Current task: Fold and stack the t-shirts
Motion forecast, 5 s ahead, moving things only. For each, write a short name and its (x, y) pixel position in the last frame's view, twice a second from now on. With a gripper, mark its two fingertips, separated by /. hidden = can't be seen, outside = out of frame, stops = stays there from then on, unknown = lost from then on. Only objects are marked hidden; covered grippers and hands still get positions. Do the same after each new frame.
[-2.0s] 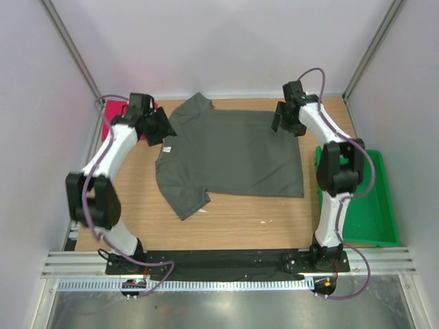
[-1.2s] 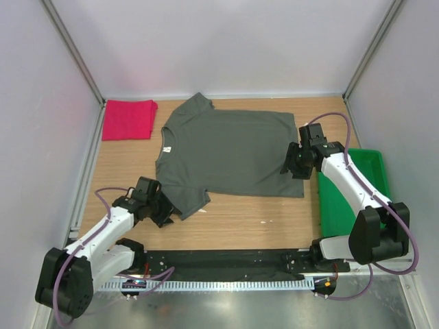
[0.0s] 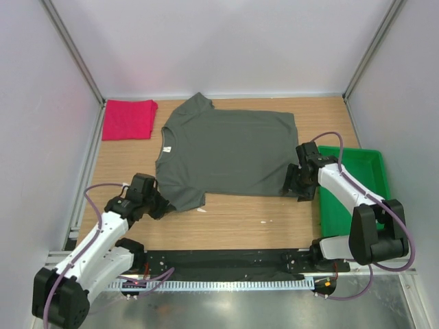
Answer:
dark grey t-shirt: (226, 153) (224, 156) (224, 156) (225, 156) (227, 154) (227, 149) (227, 145) stops
robot's left gripper: (174, 208)/(174, 208) (170, 214)/(170, 214) (170, 214)/(170, 214) (170, 215)/(170, 215) (174, 192)/(174, 192) (180, 156)/(180, 156) (175, 140)/(175, 140) (179, 140)/(179, 140) (170, 134)/(184, 128) (162, 167)/(174, 164) (162, 171)/(171, 170)
robot's right gripper: (284, 195)/(298, 200) (295, 196)/(306, 203) (296, 196)/(304, 202) (301, 199)/(301, 199) (301, 190)/(301, 190) (298, 172)/(298, 172) (297, 159)/(297, 159) (298, 155)/(298, 155) (296, 151)/(300, 153) (295, 164)/(301, 167) (297, 169)/(302, 171)

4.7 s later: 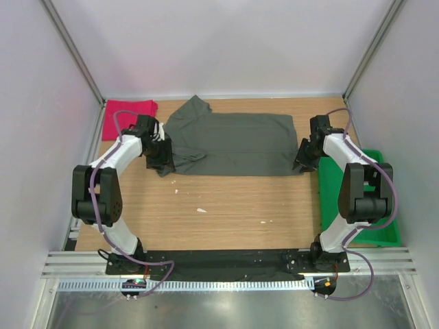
dark grey t-shirt: (227, 143) (227, 143) (227, 143) (227, 143) (227, 143) (227, 143) (228, 144) (229, 150) (229, 156) stops
robot's left gripper: (163, 169)/(174, 167) (161, 171)/(171, 170) (163, 173)/(171, 173) (163, 172)/(166, 172) (163, 168)/(163, 168) (161, 167)/(161, 167) (159, 167)/(160, 167) (158, 181)/(159, 181) (162, 168)/(167, 167) (177, 175)/(179, 174) (171, 170)/(179, 167)
robot's right gripper: (294, 169)/(300, 171) (299, 170)/(304, 173) (298, 173)/(304, 176) (298, 173)/(304, 176) (298, 171)/(304, 175) (299, 168)/(306, 172) (304, 173)/(304, 173) (306, 180)/(306, 180) (306, 168)/(312, 171) (298, 167)/(299, 167) (280, 160)/(289, 163)

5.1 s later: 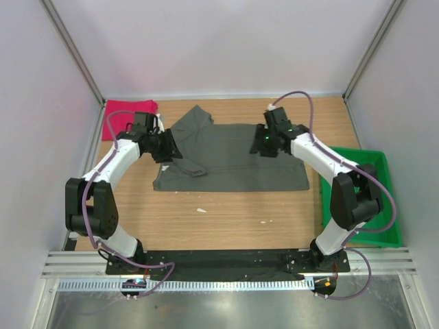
robot's left gripper: (174, 160)/(182, 157) (174, 162)/(181, 159) (173, 160)/(179, 158) (176, 159)/(178, 158) (179, 154)/(180, 154) (181, 156)/(182, 155) (181, 158)/(182, 158) (181, 159)/(181, 158) (181, 160)/(181, 160) (181, 159)/(182, 158) (183, 156)/(184, 156)
robot's right gripper: (251, 152)/(260, 154) (202, 165)/(210, 167) (195, 170)/(202, 172) (195, 173)/(201, 176) (197, 175)/(203, 177) (196, 175)/(202, 177) (194, 174)/(200, 178) (195, 174)/(200, 179) (200, 177)/(200, 178) (201, 168)/(201, 168) (203, 161)/(203, 162)

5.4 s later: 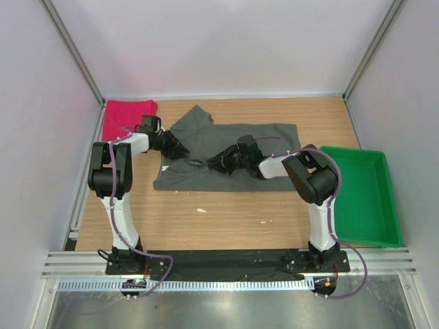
dark grey t-shirt: (229, 156) (229, 156) (229, 156) (229, 155) (230, 154) (230, 154) (228, 159) (225, 165) stops
robot's left gripper: (186, 155)/(189, 151) (190, 136)/(193, 131) (181, 164)/(183, 163) (178, 178)/(178, 178) (174, 179)/(175, 177) (175, 173)/(178, 171) (169, 180)/(174, 177) (159, 197)/(164, 192) (154, 144)/(159, 141) (159, 134)/(166, 132) (164, 137)/(171, 136)
robot's right gripper: (208, 161)/(209, 165) (213, 160)/(216, 162) (192, 166)/(194, 166) (200, 170)/(200, 170) (212, 152)/(213, 152) (233, 161)/(244, 161) (247, 180)/(268, 176) (251, 196)/(273, 193) (271, 152)/(290, 154) (289, 130)/(302, 134) (283, 132)/(294, 135)

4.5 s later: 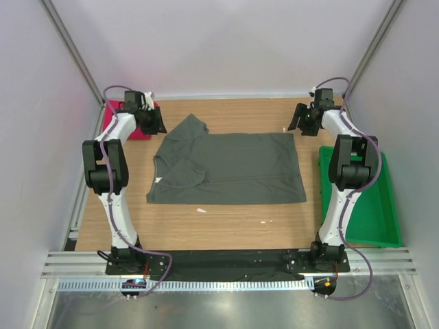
robot's left gripper: (159, 133)/(167, 131) (164, 137)/(171, 136) (167, 136)/(172, 135) (170, 136)/(177, 135) (167, 134)/(174, 133) (165, 133)/(173, 131) (168, 130)/(174, 130) (172, 131)/(176, 131) (175, 129)/(175, 129) stops
robot's right gripper: (288, 129)/(301, 134) (283, 132)/(294, 136) (282, 133)/(290, 136) (282, 134)/(289, 136) (282, 134)/(288, 137) stops

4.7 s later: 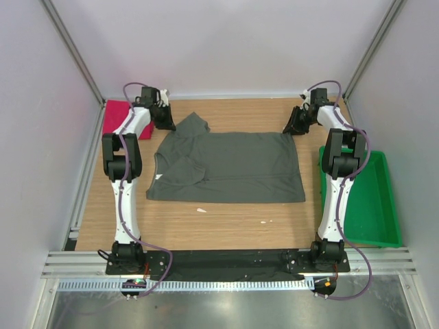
dark grey t-shirt: (224, 164) (225, 165) (225, 165) (225, 167) (224, 171) (224, 174) stops
robot's left gripper: (176, 129)/(176, 129) (175, 125)/(175, 125) (174, 122)/(174, 122) (170, 129)/(170, 129) (168, 138)/(168, 138) (165, 149)/(165, 149) (161, 159)/(164, 159) (163, 145)/(173, 141) (170, 140)/(181, 137) (180, 144)/(185, 143) (179, 141)/(179, 141)
robot's right gripper: (283, 133)/(287, 134) (286, 134)/(286, 134) (290, 130)/(290, 130) (292, 138)/(292, 138) (294, 147)/(294, 147) (294, 155)/(294, 155) (294, 160)/(297, 161) (271, 145)/(278, 147) (233, 147)/(239, 150) (225, 144)/(231, 146) (230, 150)/(235, 152)

